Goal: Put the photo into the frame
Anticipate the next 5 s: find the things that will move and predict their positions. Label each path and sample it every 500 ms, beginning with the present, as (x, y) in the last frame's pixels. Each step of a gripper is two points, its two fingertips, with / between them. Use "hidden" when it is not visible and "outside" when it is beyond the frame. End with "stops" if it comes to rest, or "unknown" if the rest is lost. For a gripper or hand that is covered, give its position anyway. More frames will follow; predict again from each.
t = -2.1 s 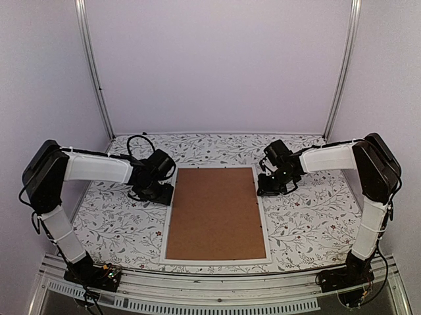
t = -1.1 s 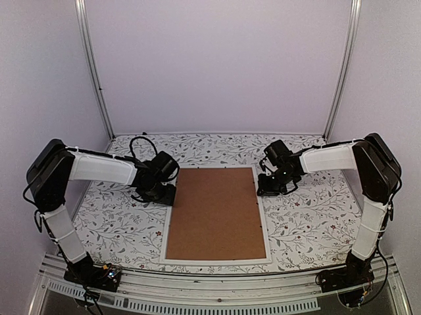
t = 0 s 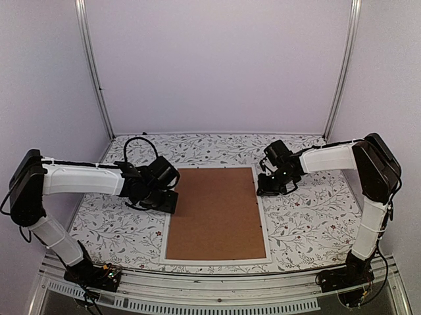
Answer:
robot's left gripper: (158, 203)/(175, 206) (149, 220)/(165, 223) (148, 224)/(165, 227) (152, 224)/(169, 227) (163, 223)/(180, 227) (160, 215)/(177, 218) (157, 206)/(174, 206) (166, 213)/(181, 211) (169, 220)/(181, 220) (169, 209)/(182, 212) (160, 169)/(177, 173)
robot's right gripper: (257, 194)/(260, 195) (256, 194)/(259, 194) (256, 194)/(259, 194) (256, 194)/(259, 194) (256, 194)/(259, 194) (256, 194)/(260, 194) (256, 195)/(266, 195) (256, 203)/(266, 203) (260, 207)/(264, 206) (259, 191)/(262, 190) (260, 190)/(272, 185)

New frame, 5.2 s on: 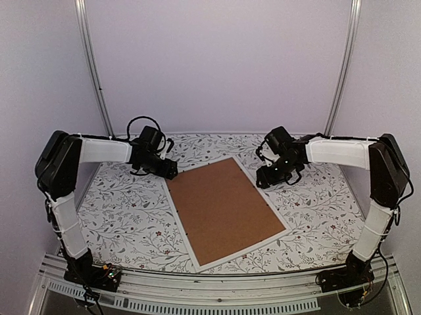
white picture frame with photo: (220, 207) (220, 207) (221, 206) (223, 209) (231, 215) stops
robot's left gripper: (161, 170)/(177, 174) (173, 169)/(185, 174) (170, 175)/(174, 176) (155, 196)/(159, 195) (162, 221)/(170, 219) (160, 214)/(174, 215) (166, 212)/(178, 214) (164, 223)/(175, 226) (152, 195)/(166, 196) (157, 198)/(170, 200) (160, 199)/(173, 200)
robot's right gripper: (258, 185)/(271, 182) (261, 195)/(273, 192) (262, 196)/(275, 194) (269, 200)/(282, 200) (280, 202)/(295, 203) (290, 209)/(304, 210) (291, 212)/(297, 212) (284, 202)/(290, 201) stops

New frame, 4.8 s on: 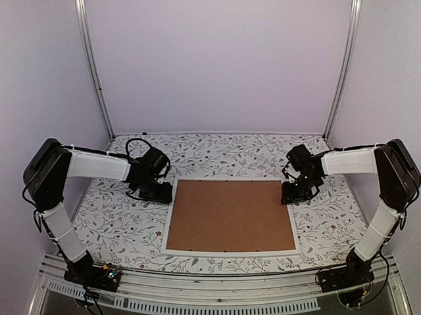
robot's left gripper: (158, 199)/(171, 200) (163, 198)/(176, 200) (172, 201)/(185, 203) (160, 201)/(175, 204) (149, 220)/(164, 223) (153, 223)/(167, 226) (156, 225)/(171, 228) (167, 224)/(182, 228) (162, 211)/(177, 214) (169, 209)/(177, 211) (172, 208)/(175, 208)
robot's right gripper: (282, 202)/(291, 201) (281, 202)/(290, 201) (282, 202)/(290, 202) (281, 202)/(290, 202) (281, 202)/(290, 202) (281, 202)/(290, 202) (281, 202)/(290, 202) (281, 202)/(290, 202) (279, 202)/(291, 202) (280, 194)/(294, 194) (283, 195)/(297, 195)

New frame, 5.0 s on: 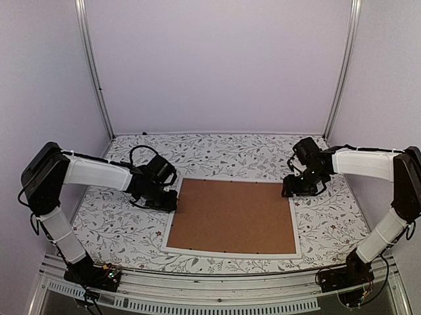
white picture frame with photo: (232, 215) (232, 215) (232, 215) (232, 215) (232, 215) (232, 215) (229, 211) (228, 210) (228, 210) (227, 210) (226, 204)
robot's left gripper: (172, 208)/(175, 208) (171, 208)/(175, 208) (171, 208)/(175, 208) (172, 208)/(175, 209) (172, 209)/(175, 209) (171, 208)/(174, 208) (169, 199)/(172, 200) (161, 182)/(176, 184) (182, 187)/(197, 195) (206, 207)/(216, 221) (234, 226)/(238, 243)
robot's right gripper: (283, 195)/(296, 194) (292, 202)/(306, 200) (291, 201)/(305, 199) (289, 201)/(302, 200) (284, 202)/(296, 201) (279, 201)/(292, 200) (278, 190)/(291, 189) (274, 185)/(287, 182) (283, 205)/(295, 206) (283, 214)/(287, 214) (278, 188)/(285, 189)

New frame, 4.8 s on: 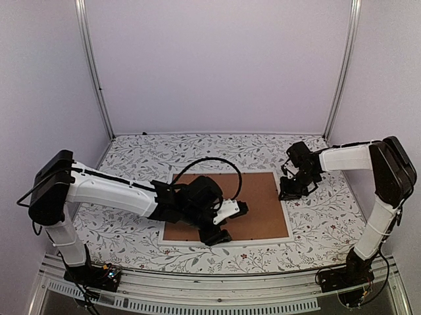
white picture frame with photo: (225, 205) (228, 203) (228, 203) (226, 201) (226, 201) (226, 201) (226, 201) (225, 200) (224, 198) stops
robot's left gripper: (225, 224)/(230, 241) (244, 232)/(246, 247) (246, 237)/(247, 240) (242, 232)/(242, 236) (250, 220)/(250, 220) (244, 231)/(246, 242) (245, 233)/(245, 237) (245, 233)/(245, 236) (244, 226)/(245, 229) (243, 228)/(244, 231) (241, 221)/(245, 234)
robot's right gripper: (281, 198)/(284, 198) (280, 190)/(289, 190) (286, 201)/(296, 201) (281, 202)/(293, 205) (279, 208)/(289, 215) (283, 207)/(294, 212) (284, 210)/(296, 215) (283, 209)/(293, 215) (281, 209)/(290, 216) (279, 212)/(283, 217) (279, 209)/(282, 212)

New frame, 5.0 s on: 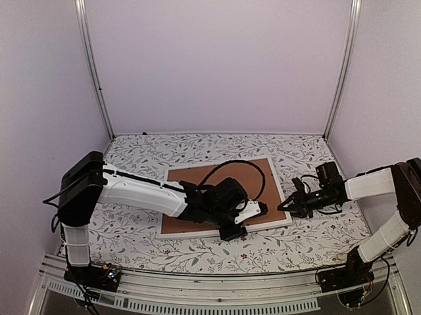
white picture frame with photo: (224, 196) (224, 187) (224, 185) (220, 187) (216, 189) (211, 158) (198, 120) (189, 145) (200, 166) (214, 185) (219, 197)
robot's left gripper: (241, 220)/(245, 234) (233, 207)/(240, 231) (226, 203)/(231, 219) (227, 198)/(229, 206) (226, 195)/(227, 202) (227, 148)/(229, 154) (200, 89)/(204, 91) (168, 111)/(170, 109) (169, 148)/(170, 145) (176, 167)/(177, 164) (182, 196)/(189, 185)
robot's right gripper: (279, 208)/(282, 211) (280, 196)/(282, 199) (280, 191)/(281, 194) (279, 190)/(283, 196) (284, 181)/(292, 190) (305, 154)/(313, 164) (308, 157)/(316, 167) (306, 162)/(314, 172) (305, 166)/(312, 176) (303, 173)/(310, 183) (300, 182)/(307, 192)

